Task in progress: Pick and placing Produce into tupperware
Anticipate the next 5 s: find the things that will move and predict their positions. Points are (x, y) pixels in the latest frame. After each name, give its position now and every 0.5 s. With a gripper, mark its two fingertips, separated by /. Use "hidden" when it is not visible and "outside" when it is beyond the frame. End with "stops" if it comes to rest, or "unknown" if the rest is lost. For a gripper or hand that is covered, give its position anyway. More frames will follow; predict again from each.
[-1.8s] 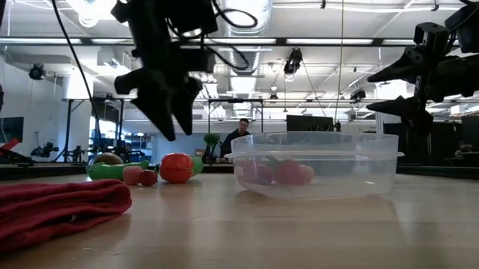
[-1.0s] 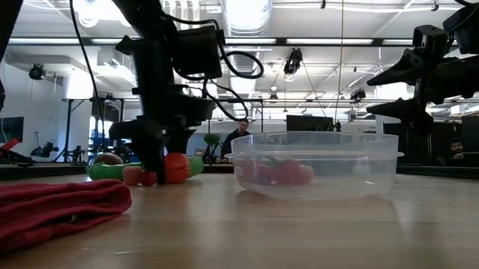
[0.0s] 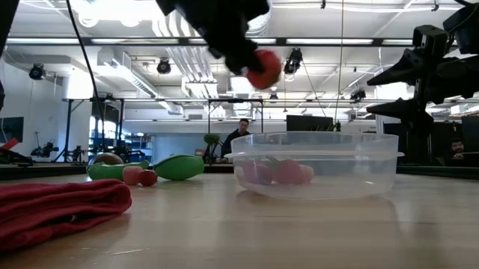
large red toy tomato: (263, 69) (325, 134) (347, 161) (342, 163) (340, 164) stops
green toy mango: (179, 167) (179, 167) (179, 167) (179, 167) (179, 167) (179, 167) (199, 138) (249, 93) (302, 89) (307, 95) (332, 150)
robot's left gripper: (269, 86)/(262, 77) (307, 109)/(306, 97) (218, 111)/(215, 115) (176, 143)/(182, 145) (178, 159)/(186, 163) (174, 175)/(181, 181) (181, 167)/(186, 170) (273, 77)/(272, 56) (309, 109)/(317, 80) (310, 123)/(324, 97) (302, 126)/(320, 89)
robot's right gripper: (368, 86)/(368, 110) (367, 89)/(368, 114) (366, 92)/(368, 116) (366, 94)/(368, 118) (366, 97)/(369, 120) (366, 98)/(369, 122) (366, 99)/(369, 123) (366, 99)/(369, 123) (366, 100)/(369, 123) stops

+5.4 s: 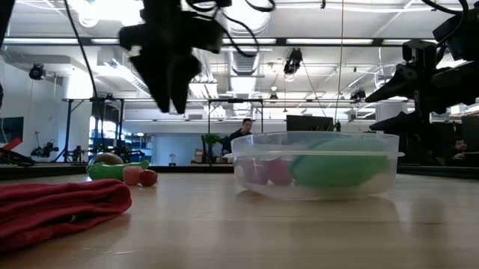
green toy pea pod: (117, 171) (117, 171) (117, 171) (123, 169) (140, 165) (188, 147) (243, 126) (288, 117) (292, 157) (293, 173) (293, 173)
robot's left gripper: (182, 114)/(168, 114) (132, 145)/(111, 151) (116, 175)/(94, 185) (113, 180)/(98, 186) (128, 171)/(121, 176) (181, 116)/(178, 116) (270, 77)/(270, 58) (281, 123)/(287, 105) (231, 117)/(233, 94) (167, 137)/(135, 140) (162, 170)/(133, 177)

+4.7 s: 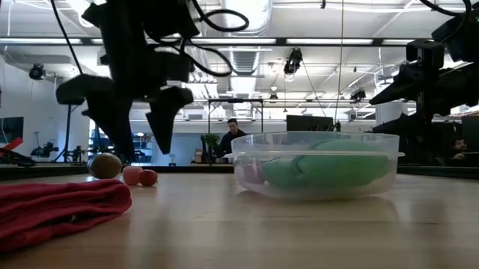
small dark red fruit: (148, 178) (147, 178) (151, 178) (163, 163) (211, 125) (254, 102) hidden hidden hidden hidden hidden
small pink apple: (132, 176) (132, 176) (132, 176) (132, 176) (132, 176) (132, 176) (132, 176) (132, 176) (132, 176) (137, 175) (183, 133)
robot's left gripper: (166, 153)/(134, 160) (156, 176)/(133, 182) (157, 176)/(146, 179) (157, 176)/(149, 177) (221, 103)/(215, 100) (261, 123)/(257, 116) (172, 117)/(153, 116) (146, 158)/(126, 162) (140, 175)/(121, 180) (138, 178)/(128, 181) (160, 161)/(154, 162)

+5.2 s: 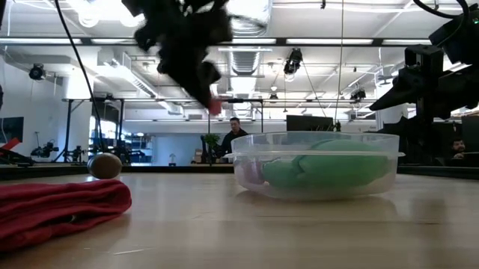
small pink apple: (213, 106) (269, 118) (270, 134) (271, 149) (272, 164) stops
brown kiwi: (105, 166) (105, 166) (105, 166) (105, 166) (105, 166) (106, 166) (108, 166) (110, 166) (113, 165) (148, 133) (215, 129)
robot's left gripper: (208, 118)/(204, 116) (268, 124)/(265, 121) (214, 124)/(203, 123) (131, 132)/(133, 136) (111, 136)/(86, 138) (112, 151)/(86, 155) (114, 160)/(89, 166) (116, 167)/(93, 173) (119, 169)/(98, 175) (140, 151)/(126, 157) (257, 64)/(245, 56)

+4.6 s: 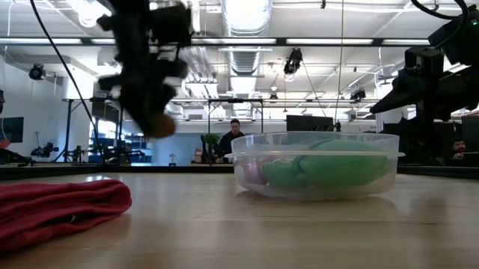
brown kiwi: (157, 126) (230, 129) (302, 133) (289, 149) stops
robot's left gripper: (157, 138)/(145, 141) (275, 73)/(264, 65) (296, 124)/(302, 116) (270, 63)/(276, 33) outside (150, 2)/outside (126, 14)/outside (95, 13)/outside (105, 44)/(94, 12) (108, 73)/(97, 44) (110, 96)/(101, 71)
robot's right gripper: (371, 113)/(374, 136) (371, 113)/(374, 136) (371, 112)/(375, 136) (382, 10)/(366, 43) outside outside outside outside outside outside/(380, 1) outside/(388, 18)

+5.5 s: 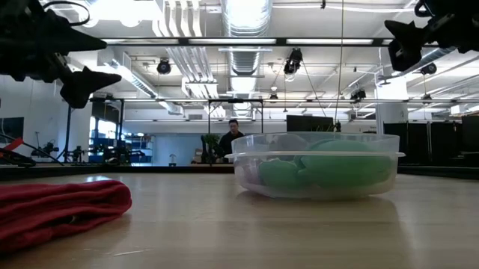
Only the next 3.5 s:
robot's right gripper: outside/(387, 24) (414, 19)/(385, 44) (416, 28)/(386, 51) stops

